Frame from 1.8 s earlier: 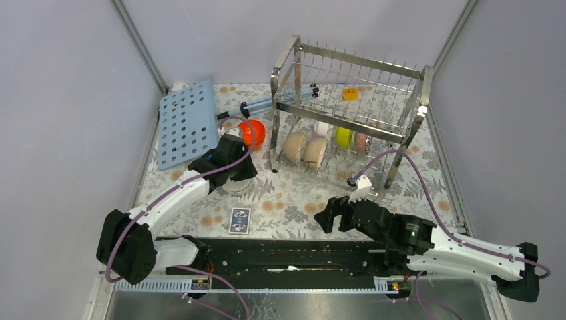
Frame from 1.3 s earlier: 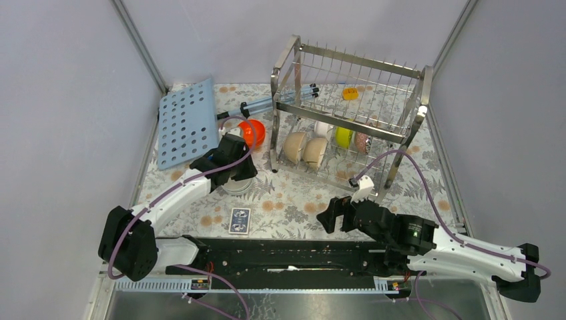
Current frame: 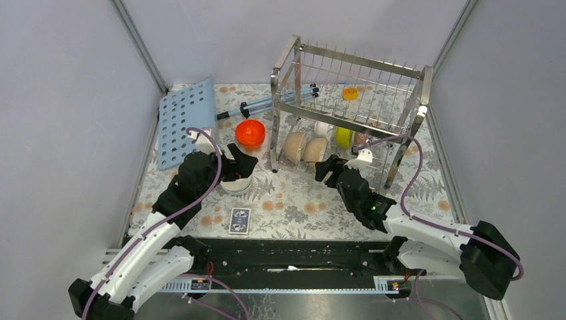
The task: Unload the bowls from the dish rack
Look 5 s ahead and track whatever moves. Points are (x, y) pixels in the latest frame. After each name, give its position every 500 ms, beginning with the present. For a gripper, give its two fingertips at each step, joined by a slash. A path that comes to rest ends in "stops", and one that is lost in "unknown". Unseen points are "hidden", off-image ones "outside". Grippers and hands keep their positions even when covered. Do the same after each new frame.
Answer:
metal dish rack: (348, 116) (349, 115) (349, 115) (350, 112) (350, 112) (351, 114) (355, 118) (360, 122) stops
beige bowl: (315, 152) (315, 152) (316, 151) (317, 149) (317, 150) (317, 151) (321, 153) (326, 155) (331, 157) (330, 163) (331, 173)
beige bowl: (294, 147) (294, 147) (294, 147) (295, 146) (295, 146) (296, 148) (299, 152) stops
robot's left gripper: (238, 161)/(257, 158) (246, 151)/(266, 149) (253, 143)/(272, 141) (256, 144)/(274, 142) (259, 143)/(277, 142) (259, 143)/(277, 142) (259, 141)/(277, 140) (257, 140)/(276, 138) (256, 139)/(274, 137) (252, 138)/(271, 136) (240, 151)/(259, 146)
robot's right gripper: (317, 163)/(334, 166) (316, 151)/(325, 153) (313, 150)/(321, 152) (312, 156)/(317, 157) (314, 150)/(314, 150) (315, 149)/(315, 149) (319, 151)/(319, 151) (323, 151)/(323, 151) (329, 151)/(329, 151) (327, 155)/(327, 155) (333, 178)/(333, 178)

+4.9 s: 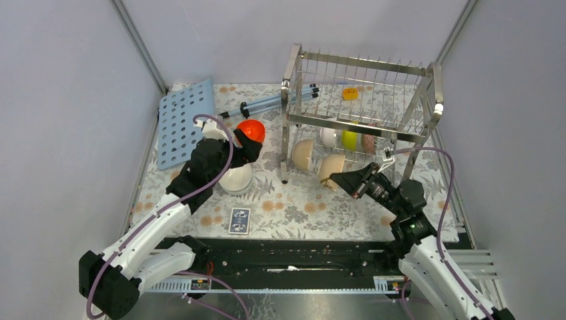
beige bowl: (332, 171) (327, 187) (320, 205) (311, 216) (303, 226) (301, 228) (299, 229) (294, 226) (289, 223) (289, 217) (287, 215)
robot's left gripper: (242, 148)/(261, 143) (234, 162)/(254, 155) (234, 173)/(254, 165) (246, 181)/(266, 182) (265, 200)/(285, 212) (276, 211)/(289, 222) (283, 217)/(289, 222) (285, 219)/(285, 219) (275, 214)/(275, 214) stops
robot's right gripper: (332, 174)/(332, 174) (339, 196)/(339, 196) (319, 210)/(319, 210) (299, 238)/(299, 238) (305, 246)/(305, 246) (304, 248)/(304, 248) (304, 248)/(304, 248) (302, 253)/(300, 241) (298, 244)/(310, 224) (297, 212)/(311, 209) (302, 211)/(310, 210)

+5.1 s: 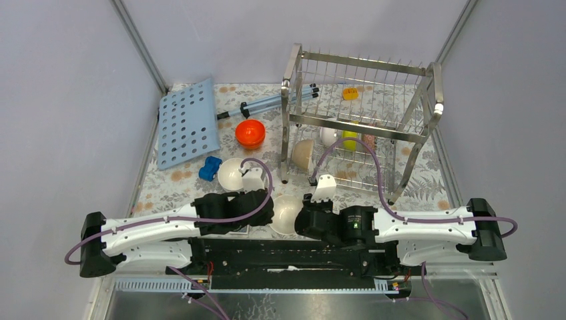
beige bowl: (287, 215) (291, 218) (295, 218) (304, 210) (330, 217) (343, 219) (344, 220) (345, 220) (342, 220) (334, 221) (320, 214)
robot's left gripper: (272, 212)/(272, 212) (271, 212)/(271, 212) (263, 207)/(282, 206) (258, 190)/(276, 186) (243, 189)/(265, 184) (257, 195)/(281, 195) (285, 209)/(308, 216) (315, 208)/(337, 216) (324, 212)/(332, 216) (322, 215)/(323, 215) (307, 206)/(308, 207)
robot's right gripper: (303, 211)/(307, 210) (303, 210)/(306, 210) (312, 212)/(314, 211) (311, 174)/(313, 173) (340, 102)/(340, 102) (327, 160)/(327, 160) (335, 196)/(354, 194) (346, 200)/(366, 205) (349, 204)/(368, 209) (346, 205)/(367, 209) (331, 212)/(349, 211)

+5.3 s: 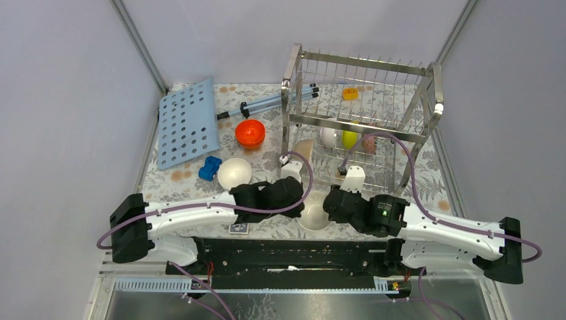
beige bowl: (315, 210) (314, 205) (296, 167) (320, 101) (379, 50) (432, 29) (482, 62) (466, 117) (437, 148) (422, 156) (417, 156)
robot's left gripper: (302, 205)/(303, 205) (294, 203)/(303, 205) (268, 170)/(288, 166) (237, 174)/(260, 170) (230, 176)/(252, 172) (239, 181)/(263, 179) (239, 181)/(262, 180) (239, 186)/(262, 186) (243, 190)/(265, 189) (243, 189)/(267, 188) (246, 190)/(271, 189)
robot's right gripper: (329, 207)/(337, 207) (327, 206)/(330, 206) (315, 156)/(319, 155) (351, 74)/(355, 73) (401, 53)/(406, 53) (454, 17)/(459, 19) (516, 77)/(519, 80) (479, 143)/(480, 146) (442, 171)/(443, 174) (431, 169)/(432, 171) (426, 169)/(427, 171)

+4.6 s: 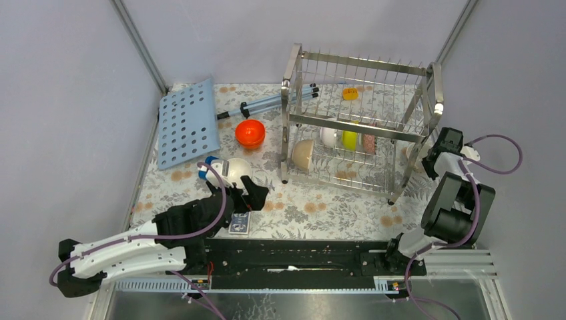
metal dish rack: (360, 122) (360, 122) (360, 122) (360, 122) (360, 122) (360, 122) (360, 122) (359, 122) (350, 120) (334, 117) (333, 118)
beige bowl: (302, 155) (302, 155) (302, 155) (302, 155) (302, 155) (302, 155) (302, 155) (302, 155) (297, 154) (285, 156) (284, 156)
robot's left gripper: (243, 190)/(267, 188) (246, 190)/(271, 189) (244, 189)/(268, 188) (236, 176)/(260, 176) (248, 159)/(276, 164) (260, 137)/(287, 140) (272, 126)/(296, 128) (289, 126)/(293, 127) (279, 125)/(285, 126) (266, 131)/(272, 131) (266, 131)/(272, 131)
robot's right gripper: (430, 170)/(431, 172) (425, 168)/(427, 172) (437, 142)/(446, 160) (495, 52)/(501, 78) (400, 77)/(414, 83) (353, 169)/(363, 166) (340, 182)/(350, 182) (339, 177)/(349, 177) (327, 177)/(338, 177) (306, 174)/(317, 174) (292, 161)/(302, 162)

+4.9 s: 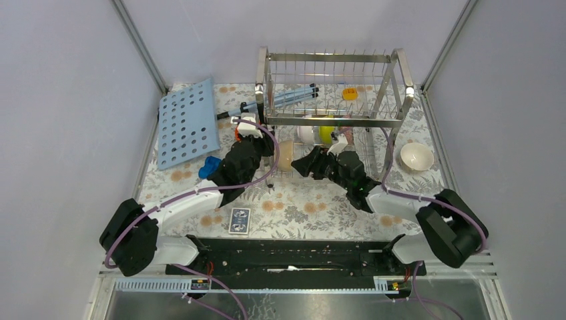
beige bowl: (284, 156) (284, 156) (285, 156) (286, 156) (288, 156) (288, 156) (288, 151) (298, 158) (313, 176) (319, 207) (311, 217)
robot's left gripper: (266, 131)/(272, 131) (266, 132)/(272, 132) (266, 132)/(273, 132) (266, 132)/(273, 132) (267, 132)/(273, 132) (268, 133)/(274, 133) (268, 133)/(274, 133) (252, 141)/(275, 139) (245, 156)/(269, 152) (238, 183)/(258, 176) (252, 202)/(271, 201)
robot's right gripper: (292, 162)/(303, 163) (284, 153)/(290, 154) (282, 153)/(283, 153) (286, 151)/(287, 151) (291, 148)/(292, 149) (292, 149)/(293, 149) (289, 144)/(290, 145) (295, 147)/(295, 147) (307, 168)/(308, 168) (314, 213)/(315, 212) (297, 232)/(297, 230)

